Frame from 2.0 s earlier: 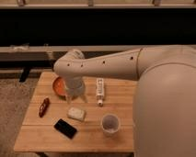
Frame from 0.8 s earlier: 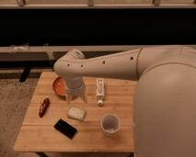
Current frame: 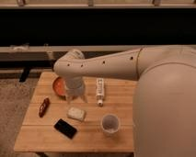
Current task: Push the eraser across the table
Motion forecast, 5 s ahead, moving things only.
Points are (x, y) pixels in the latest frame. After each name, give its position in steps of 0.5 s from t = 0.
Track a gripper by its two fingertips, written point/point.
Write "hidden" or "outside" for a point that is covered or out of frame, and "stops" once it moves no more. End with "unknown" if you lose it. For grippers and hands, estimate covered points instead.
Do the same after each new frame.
black rectangular eraser: (66, 129) (66, 129) (66, 129) (66, 129) (66, 129) (65, 129) (65, 129) (63, 128) (55, 127) (48, 127) (46, 127)
robot's right gripper: (68, 103)/(87, 101) (68, 103)/(87, 101) (67, 112)/(87, 110) (62, 125)/(82, 127) (65, 129)/(83, 131) (64, 131)/(82, 133) (61, 130)/(79, 133) (58, 129)/(76, 131) (49, 125)/(67, 126) (41, 126)/(60, 126) (31, 127)/(51, 126)

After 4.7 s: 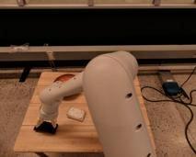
robot's right gripper: (36, 127)/(56, 126) (28, 128)/(48, 126) (25, 126)/(46, 123) (33, 123)/(53, 120) (41, 123)/(60, 119) (41, 124)/(60, 119) (41, 124)/(60, 119) (46, 123)/(65, 118) (66, 128)/(83, 121) (82, 134)/(90, 129) (76, 131)/(77, 130)

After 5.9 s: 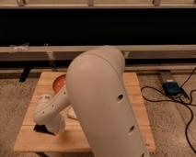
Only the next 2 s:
black rectangular eraser: (46, 127) (40, 126) (35, 126) (31, 125) (28, 124)
robot's right gripper: (60, 132)/(61, 131) (53, 130)/(54, 129) (44, 130)/(45, 128) (37, 130)/(38, 129) (35, 127)/(36, 125)

